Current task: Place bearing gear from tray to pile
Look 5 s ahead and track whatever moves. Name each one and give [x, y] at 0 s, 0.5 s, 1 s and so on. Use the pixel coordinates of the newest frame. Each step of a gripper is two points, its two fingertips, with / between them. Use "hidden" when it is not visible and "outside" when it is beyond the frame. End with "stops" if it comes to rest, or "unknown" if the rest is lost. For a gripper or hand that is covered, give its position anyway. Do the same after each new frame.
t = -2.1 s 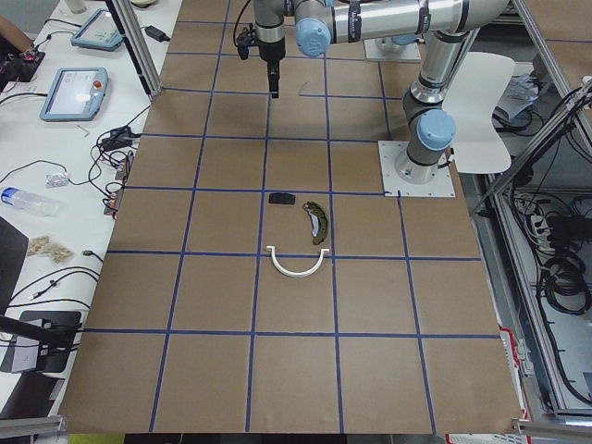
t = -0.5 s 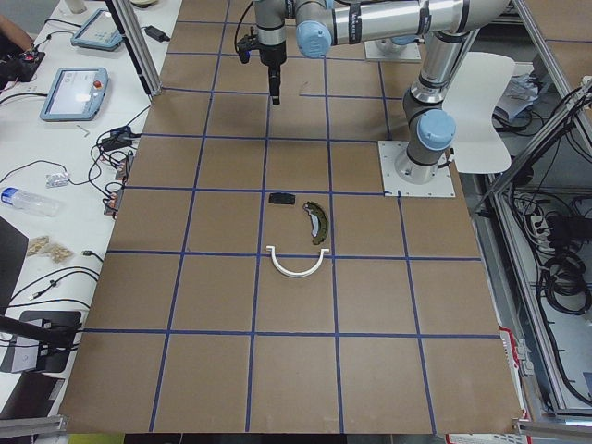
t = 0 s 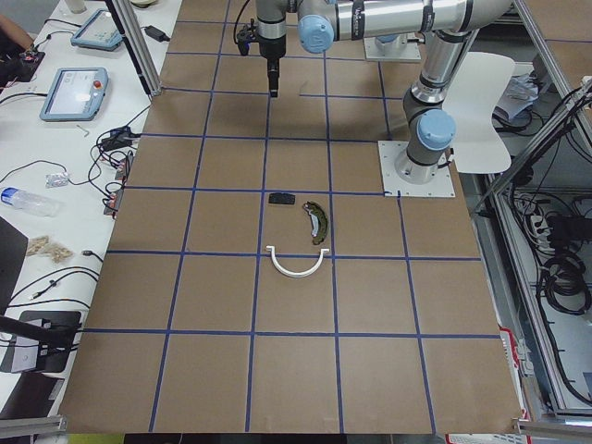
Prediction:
robot's right gripper: outside outside outside outside outside outside outside outside outside outside [265, 8]/[264, 4]

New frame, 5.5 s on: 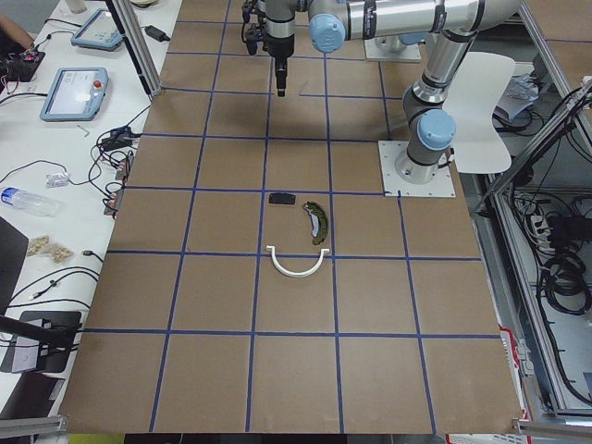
small black bearing gear: hidden [291, 90] [290, 95] [287, 103] [287, 104] [287, 104] [287, 104] [287, 104] [287, 104] [284, 103] [271, 101]
robot's left gripper: [281, 97]/[281, 80] [282, 98]/[282, 80] [281, 99]/[281, 81] [281, 101]/[280, 83] [282, 92]/[282, 76] [281, 95]/[282, 80] [284, 106]/[285, 91] [287, 110]/[288, 100] [289, 110]/[289, 101] [288, 107]/[289, 103] [275, 104]/[275, 100]
robot's right gripper: [269, 53]/[269, 49] [291, 87]/[291, 83] [286, 89]/[286, 81] [264, 51]/[265, 39] [265, 3]/outside outside outside outside outside stops

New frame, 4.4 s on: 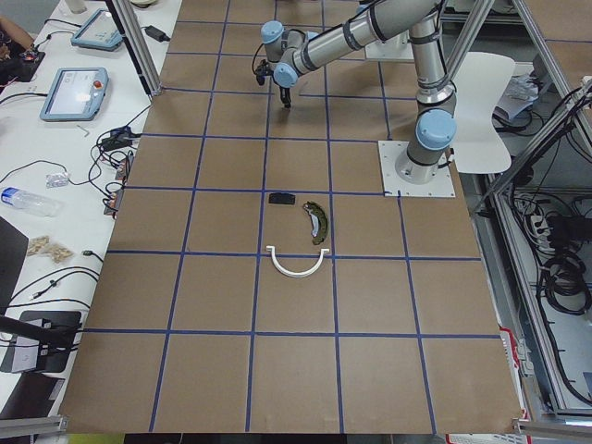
small black bearing gear: [287, 104] [274, 102] [265, 127] [259, 167] [256, 203] [265, 208] [275, 213] [278, 215] stops
small black bearing gear: hidden hidden hidden hidden [266, 15] [276, 47] [286, 80] [290, 93] [290, 97] stops
robot's left gripper: [289, 108]/[289, 103] [280, 105]/[280, 101] [254, 119]/[254, 114] [250, 176]/[251, 170] [266, 207]/[267, 201] [279, 215]/[280, 209] [283, 214]/[283, 209] [279, 216]/[282, 197] [265, 202]/[269, 180] [250, 152]/[253, 132] [259, 104]/[261, 87]
robot's right gripper: outside outside outside outside [264, 18]/[263, 15] [270, 59]/[270, 55] [290, 87]/[290, 83] [293, 101]/[293, 96] [276, 88]/[275, 76] [262, 27]/[262, 14] outside

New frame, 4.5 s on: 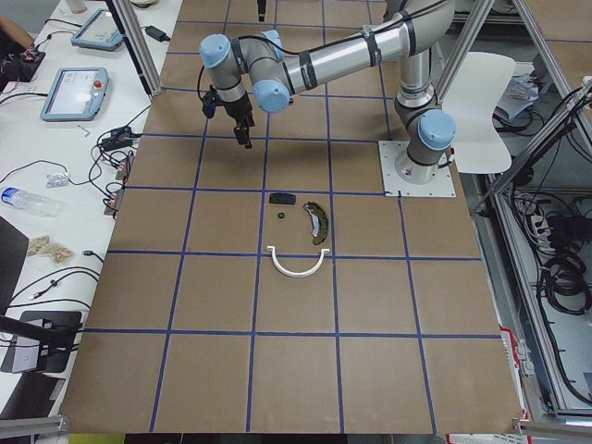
small black bearing gear: [290, 101] [290, 101] [290, 101] [290, 101] [290, 101] [290, 101] [290, 101] [284, 98] [269, 105] [253, 137] [255, 173]
robot's left gripper: [250, 149]/[253, 129] [260, 103]/[261, 86] [275, 96]/[275, 81] [287, 103]/[285, 86] [292, 106]/[290, 90] [293, 106]/[291, 92] [294, 104]/[293, 98] [290, 100]/[289, 96] [269, 101]/[268, 96] [254, 134]/[254, 129] [260, 181]/[260, 175]
robot's right gripper: [262, 24]/[262, 11] outside outside stops

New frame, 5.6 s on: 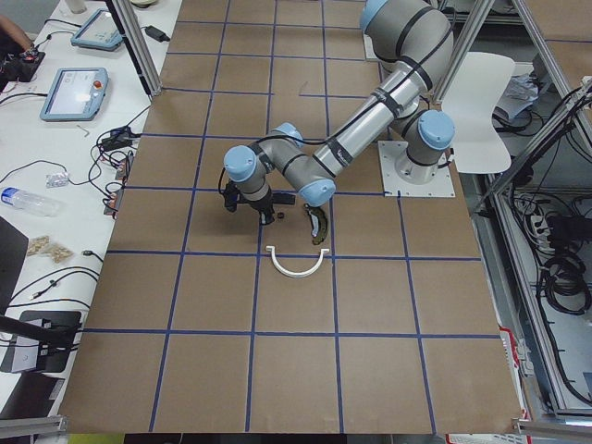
small black bearing gear: [267, 221] [272, 224] [274, 225] [277, 224] stops
robot's left gripper: [272, 219]/[272, 213] [277, 223]/[277, 217] [280, 222]/[280, 216] [283, 222]/[283, 216] [284, 225]/[283, 213] [271, 214]/[272, 190] [251, 158]/[252, 134] [250, 106]/[252, 85] [268, 82]/[272, 63] [284, 81]/[288, 62] [290, 79]/[294, 60]

